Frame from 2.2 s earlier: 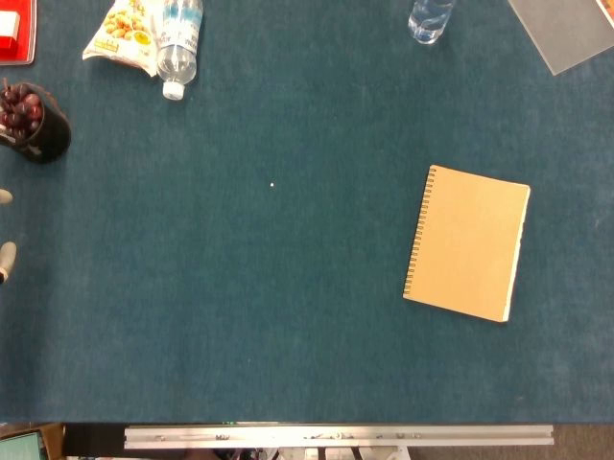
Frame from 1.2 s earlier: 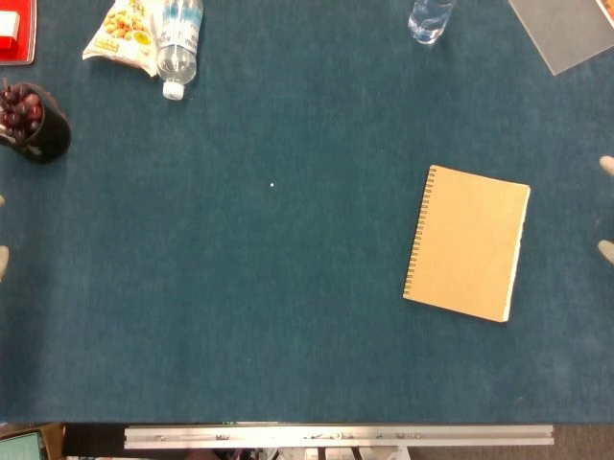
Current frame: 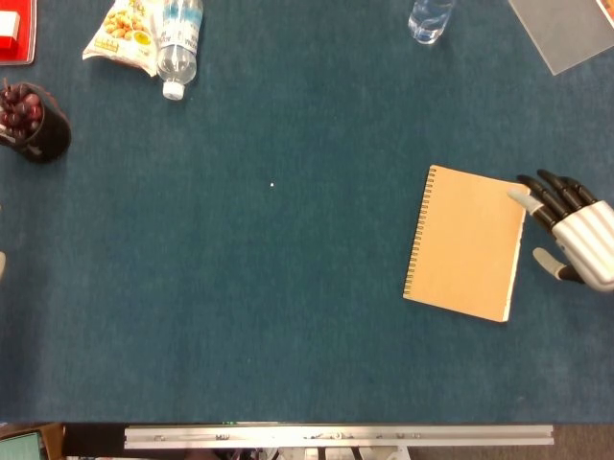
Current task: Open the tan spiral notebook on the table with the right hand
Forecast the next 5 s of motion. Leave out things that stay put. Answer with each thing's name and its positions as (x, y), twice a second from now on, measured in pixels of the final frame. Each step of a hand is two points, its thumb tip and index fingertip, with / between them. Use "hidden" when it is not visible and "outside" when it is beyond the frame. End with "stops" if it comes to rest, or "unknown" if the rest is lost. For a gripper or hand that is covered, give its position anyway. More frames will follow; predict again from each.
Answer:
tan spiral notebook: (467, 243) (467, 243) (467, 243) (467, 243) (467, 243) (467, 243) (459, 238) (447, 230) (439, 226) (435, 225) (445, 229)
right hand: (536, 252)/(510, 194) (529, 257)/(500, 200) (526, 262)/(496, 207) (523, 265)/(492, 211) (520, 267)/(487, 213) (519, 269)/(485, 216) (508, 261)/(476, 206) (500, 244)/(468, 190) (491, 240)/(463, 198) (487, 236)/(468, 215) (496, 237)/(481, 221)

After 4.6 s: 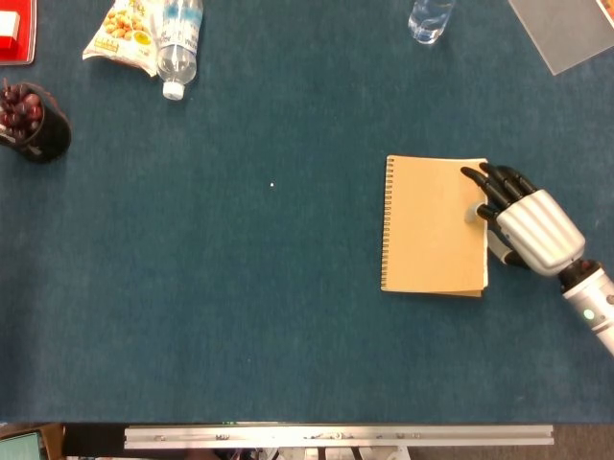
tan spiral notebook: (435, 225) (448, 230) (512, 245) (552, 263) (543, 260) (540, 266) (537, 268) (513, 259) (496, 255) stops
right hand: (486, 235)/(469, 218) (499, 238)/(485, 222) (546, 240)/(534, 226) (537, 233)/(526, 222) (528, 236)/(514, 225) (519, 246)/(507, 238) (519, 250)/(489, 217) (518, 242)/(485, 190) (512, 235)/(482, 177) (525, 240)/(495, 176) (582, 222)/(565, 152)

